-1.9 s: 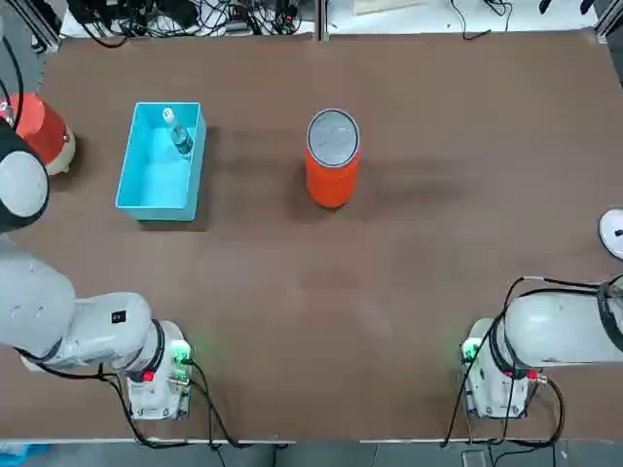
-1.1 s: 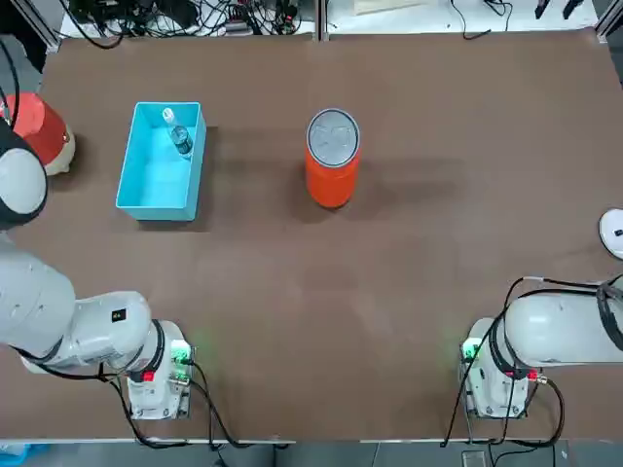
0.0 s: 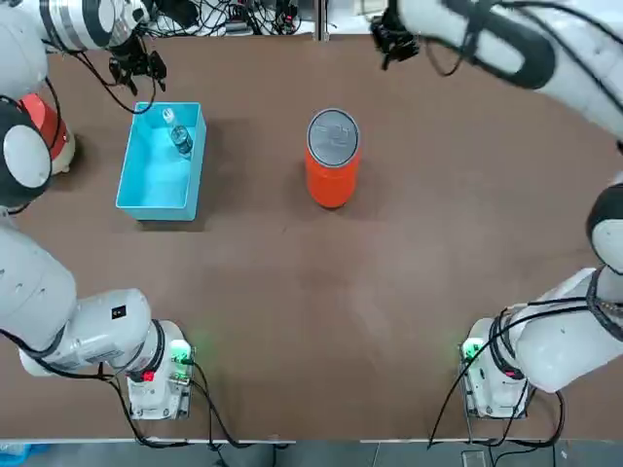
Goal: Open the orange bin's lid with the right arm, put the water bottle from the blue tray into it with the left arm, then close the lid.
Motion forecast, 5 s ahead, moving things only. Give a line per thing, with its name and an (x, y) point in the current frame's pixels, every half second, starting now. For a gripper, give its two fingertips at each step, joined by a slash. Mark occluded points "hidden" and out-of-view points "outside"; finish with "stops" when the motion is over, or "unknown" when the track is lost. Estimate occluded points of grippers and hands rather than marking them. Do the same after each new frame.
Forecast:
clear water bottle: (179, 134) (179, 134) (179, 134) (178, 135) (172, 128) (160, 110) (154, 90) (193, 74) (247, 81) (303, 99) (320, 117)
left gripper: (134, 94)/(164, 91) (148, 114)/(175, 111) (154, 121)/(177, 119) (159, 125)/(176, 122) (156, 117)/(168, 114) (143, 97)/(157, 93) (135, 76)/(150, 72) (175, 59)/(189, 53) (231, 64)/(245, 56) (288, 86)/(302, 77) (307, 105)/(320, 96)
right gripper: (383, 68)/(386, 69) (331, 124)/(335, 125) (324, 130)/(328, 131) (321, 134)/(325, 135) (320, 136)/(324, 137) (319, 136)/(323, 137) (319, 131)/(323, 132) (349, 98)/(353, 99) (414, 56)/(418, 57) (472, 37)/(476, 37) (487, 33)/(491, 33)

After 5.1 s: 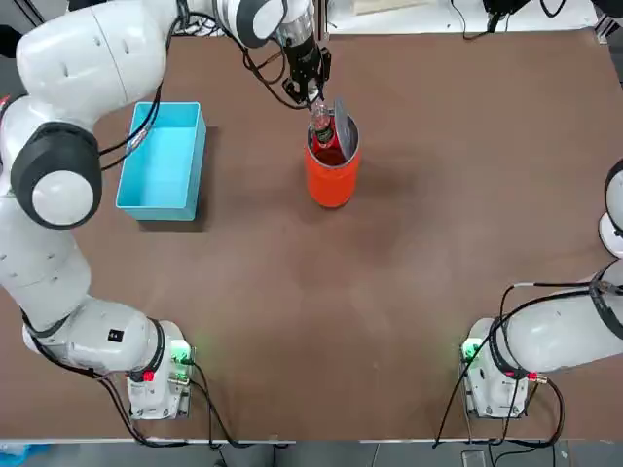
left gripper: (310, 108)/(322, 99) (291, 96)/(313, 79) (251, 72)/(279, 49) (177, 41)/(208, 22) (123, 32)/(157, 23) (105, 30)/(141, 24) (95, 27)/(131, 23) stops
right gripper: (488, 32)/(492, 32) (483, 34)/(487, 34) (467, 40)/(471, 40) (408, 65)/(412, 66) (365, 99)/(369, 100) (346, 112)/(350, 113) (335, 123)/(339, 124) (329, 131)/(333, 132) (326, 137)/(330, 138) (325, 138)/(329, 139) (326, 127)/(330, 128)

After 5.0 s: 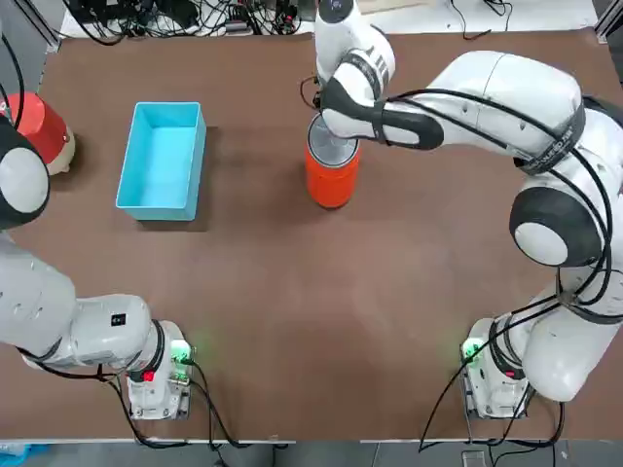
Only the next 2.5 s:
right gripper: (326, 127)/(330, 128) (375, 88)/(379, 89) (431, 54)/(452, 55) (488, 19)/(526, 22) (518, 13)/(558, 14) (538, 11)/(580, 11)

